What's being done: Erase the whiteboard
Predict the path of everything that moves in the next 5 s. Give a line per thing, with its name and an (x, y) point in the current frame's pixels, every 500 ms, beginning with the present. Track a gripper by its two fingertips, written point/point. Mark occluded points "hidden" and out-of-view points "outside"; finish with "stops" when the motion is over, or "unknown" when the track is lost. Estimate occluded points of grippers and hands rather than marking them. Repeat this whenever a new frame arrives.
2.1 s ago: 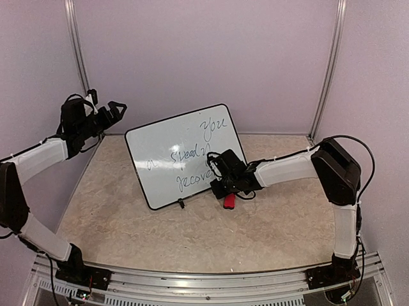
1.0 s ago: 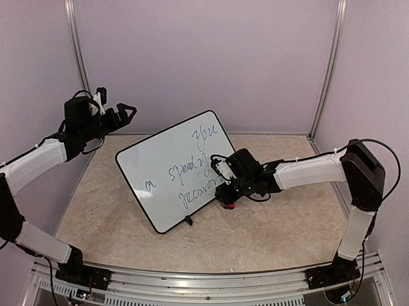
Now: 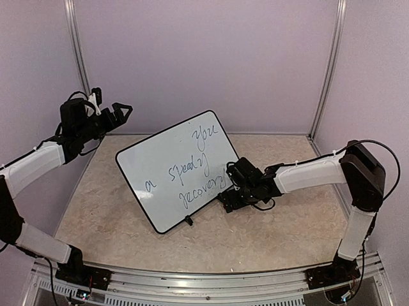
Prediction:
red and black eraser: (229, 201) (234, 197) (235, 197) (235, 198) (236, 198) (236, 197) (239, 192) (241, 186) (240, 174) (230, 147) (218, 131)
robot's left gripper: (115, 118)/(131, 108) (115, 117)/(131, 108) (115, 118)/(131, 108) (115, 118)/(131, 108) (115, 118)/(131, 108) (115, 118)/(131, 108) (115, 118)/(131, 108) (120, 110)/(134, 101) (146, 117)/(163, 112) (164, 128)/(175, 127) (170, 133)/(172, 133)
robot's right gripper: (224, 204)/(246, 196) (231, 206)/(253, 198) (227, 198)/(247, 190) (230, 191)/(244, 186) (228, 195)/(241, 189) (230, 195)/(240, 191) (230, 196)/(239, 192) (234, 196)/(239, 193) (245, 158)/(251, 156) (235, 131)/(241, 129) (216, 126)/(222, 124)

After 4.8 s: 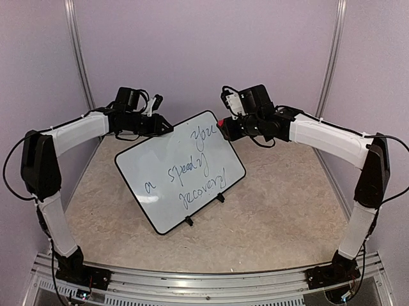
whiteboard: (181, 171) (185, 175) (189, 179) stops
red and black eraser: (224, 129) (208, 135) (195, 143) (192, 158) (193, 155) (190, 161) (183, 164) (193, 152) (210, 149) (208, 147) (205, 150)
robot's left gripper: (168, 131)/(173, 130) (176, 134)/(176, 134) (178, 138)/(179, 138) stops
robot's right gripper: (223, 128)/(229, 126) (203, 131)/(209, 129) (192, 143)/(198, 140) (192, 162)/(197, 158) (190, 150)/(195, 146) (194, 165)/(199, 161) (178, 165)/(183, 161) (189, 155)/(194, 151) (209, 143)/(214, 141) (209, 157)/(213, 154) (198, 141)/(203, 139)

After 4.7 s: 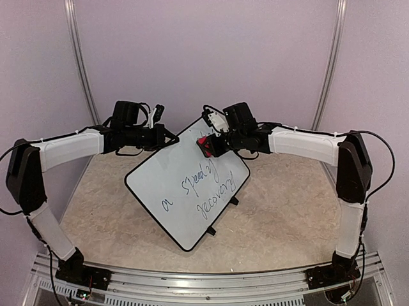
red and black eraser: (205, 147) (204, 152) (200, 143) (201, 141) (207, 151) (213, 159) (215, 156) (213, 145) (209, 137) (205, 133) (208, 139)
robot's right gripper: (202, 147)/(207, 144) (201, 151)/(205, 148) (199, 144)/(203, 142) (194, 135)/(199, 132) (209, 160)/(214, 158) (211, 161)/(216, 159) (212, 152)/(216, 150) (214, 152)/(219, 150) (208, 139)/(212, 138) stops

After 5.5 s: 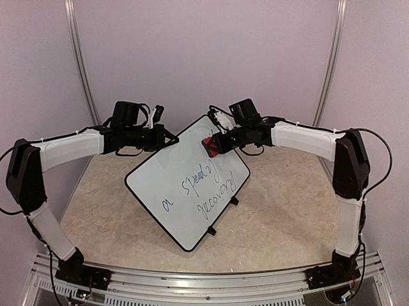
red and black eraser: (211, 147) (208, 150) (206, 152) (206, 145) (209, 138) (213, 133) (222, 146) (219, 137) (224, 149) (223, 153) (217, 162)
robot's right gripper: (208, 147)/(212, 146) (199, 141)/(203, 139) (206, 158)/(210, 156) (202, 133)/(206, 132) (217, 151)/(222, 149) (210, 132)/(215, 130) (221, 147)/(225, 146) (213, 131)/(217, 130) (224, 152)/(228, 150) (214, 154)/(219, 153) (217, 154)/(222, 151)

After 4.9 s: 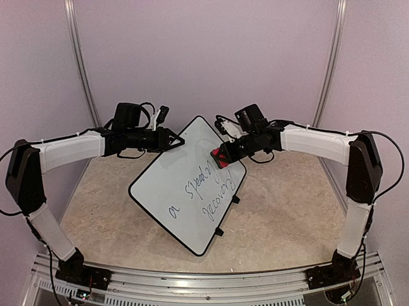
red and black eraser: (220, 158) (210, 175) (193, 189) (185, 197) (178, 200) (179, 209) (182, 220) (184, 225) (185, 226) (188, 216) (197, 185)
robot's left gripper: (179, 144)/(184, 142) (170, 140)/(182, 137) (151, 143)/(165, 140) (154, 163)/(164, 162) (160, 163)/(162, 163) (162, 162)/(163, 162) (163, 162)/(164, 162) (163, 162)/(164, 162) (163, 162)/(164, 162) (155, 155)/(160, 153) (155, 146)/(165, 142)
robot's right gripper: (217, 157)/(222, 155) (208, 169)/(212, 166) (193, 188)/(197, 183) (183, 198)/(187, 193) (175, 202)/(179, 197) (172, 206)/(176, 200) (175, 217)/(179, 211) (179, 222)/(182, 217) (176, 221)/(180, 216) (184, 226)/(188, 221) (195, 194)/(200, 190)

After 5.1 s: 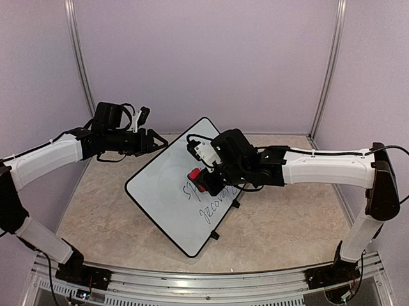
red and black eraser: (198, 180) (187, 183) (197, 195) (187, 184) (194, 200) (192, 195) (201, 204) (195, 189) (197, 184) (202, 184) (203, 180)
robot's left gripper: (158, 147)/(167, 144) (169, 153)/(171, 153) (171, 153)/(172, 153) (171, 154)/(171, 153) stops
robot's right gripper: (195, 181)/(200, 177) (185, 183)/(189, 179) (196, 198)/(200, 195) (185, 183)/(189, 179) (197, 206)/(201, 202) (187, 191)/(191, 187) (203, 208)/(207, 204) (196, 190)/(200, 187) (204, 196)/(208, 193) (201, 184)/(205, 181) (201, 179)/(205, 176)

